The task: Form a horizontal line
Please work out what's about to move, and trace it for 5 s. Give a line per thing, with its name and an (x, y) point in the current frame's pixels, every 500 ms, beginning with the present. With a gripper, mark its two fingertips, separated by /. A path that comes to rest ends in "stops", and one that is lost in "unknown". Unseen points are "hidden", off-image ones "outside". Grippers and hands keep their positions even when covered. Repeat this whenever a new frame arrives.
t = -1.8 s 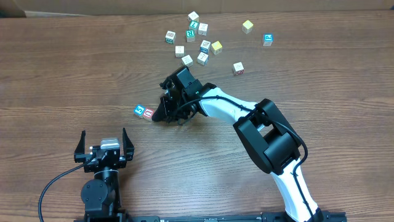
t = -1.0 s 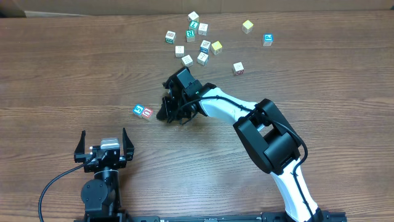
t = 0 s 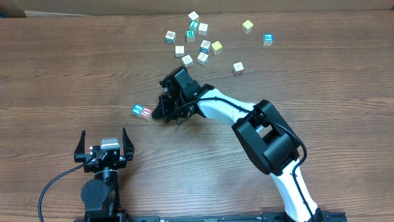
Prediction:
white picture block with red side: (238, 68) (238, 68) (238, 68) (238, 68) (238, 68) hidden hidden hidden (182, 104) (159, 114) (150, 115)
robot's left gripper: (86, 132)/(121, 130) (86, 132)/(121, 130) (86, 132)/(121, 130) (86, 132)/(121, 130) (86, 132)/(121, 130) (86, 132)/(121, 130) (86, 132)/(121, 130) (86, 132)/(121, 130) (86, 132)/(121, 130) (86, 132)/(121, 129) (78, 93)/(120, 97)
robot's right gripper: (154, 115)/(154, 115) (148, 111)/(148, 111) (153, 112)/(153, 112) (150, 108)/(150, 108) (154, 106)/(154, 106) (216, 52)/(241, 49) (224, 65)/(244, 61) (229, 77)/(235, 76) (175, 103)/(180, 103) (158, 105)/(166, 103) (189, 86)/(215, 89)

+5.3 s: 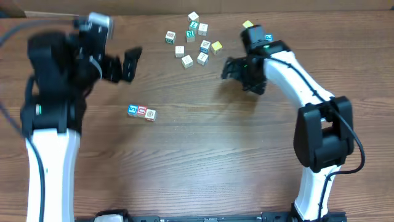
robot's left gripper: (103, 37)/(139, 49) (159, 37)/(185, 45) (163, 51)/(188, 50) (173, 50)/(180, 49) (158, 46)/(167, 46) (155, 39)/(182, 40) (164, 52)/(184, 52) (167, 56)/(174, 56) (121, 65)/(127, 65) (105, 102)/(111, 102) (113, 109)/(118, 109)
robot's right gripper: (223, 77)/(248, 87) (238, 75)/(262, 87) (238, 78)/(262, 90) (238, 78)/(262, 90) (238, 79)/(262, 91) (238, 78)/(262, 90) (238, 81)/(262, 93) (238, 81)/(262, 93) (238, 78)/(261, 90) stops

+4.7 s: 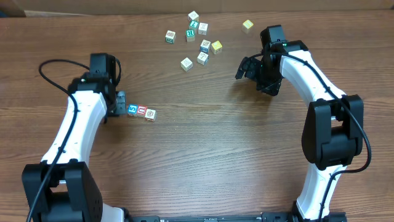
robot's left gripper: (106, 109)/(112, 108) (113, 103)/(118, 103) (115, 108)/(119, 108) (115, 105)/(122, 104) (115, 105)/(124, 104) (111, 103)/(127, 101) (119, 90)/(127, 87) (93, 118)/(94, 118) (102, 118)/(102, 118) (110, 109)/(110, 109) (114, 105)/(114, 104)

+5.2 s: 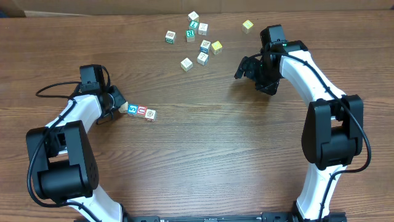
robot's left gripper: (114, 102)/(115, 102) (117, 98)/(118, 98) (117, 83)/(117, 82) (131, 88)/(131, 88) (132, 92)/(132, 92) (132, 93)/(132, 93) (132, 94)/(132, 94) (132, 94)/(132, 94) (131, 89)/(131, 89) (95, 90)/(95, 90) (97, 95)/(97, 95)
robot's right gripper: (237, 76)/(259, 88) (236, 76)/(259, 87) (236, 76)/(259, 87) (236, 76)/(259, 87) (236, 76)/(259, 87) (236, 75)/(259, 86) (236, 75)/(259, 86) (236, 75)/(259, 86) (236, 75)/(259, 86) (238, 83)/(238, 83) (181, 112)/(181, 112)

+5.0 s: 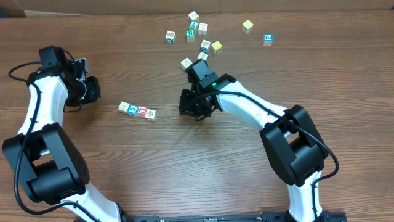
robot's left gripper: (97, 95)/(97, 95) (106, 108)/(106, 108) (106, 105)/(106, 105) (107, 107)/(107, 107) (112, 107)/(112, 107) stops
robot's right gripper: (181, 112)/(181, 112) (178, 116)/(178, 116) (176, 117)/(176, 117) (171, 111)/(171, 111) (167, 113)/(167, 113) (168, 116)/(168, 116) (154, 131)/(154, 131) (145, 133)/(145, 133) (149, 126)/(149, 126) (148, 127)/(148, 127) (151, 122)/(151, 122)

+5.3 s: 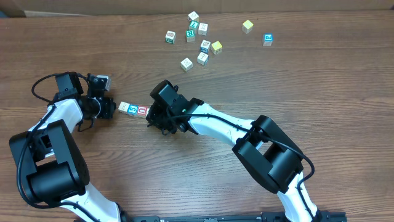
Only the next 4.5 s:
robot's right gripper: (150, 121)/(150, 121) (147, 121)/(147, 121) (147, 120)/(147, 120) (147, 119)/(147, 119) (147, 117)/(148, 118) (142, 118)/(142, 118) (169, 94)/(174, 96) (173, 115)/(173, 115) (165, 116)/(165, 116) (161, 119)/(161, 119)

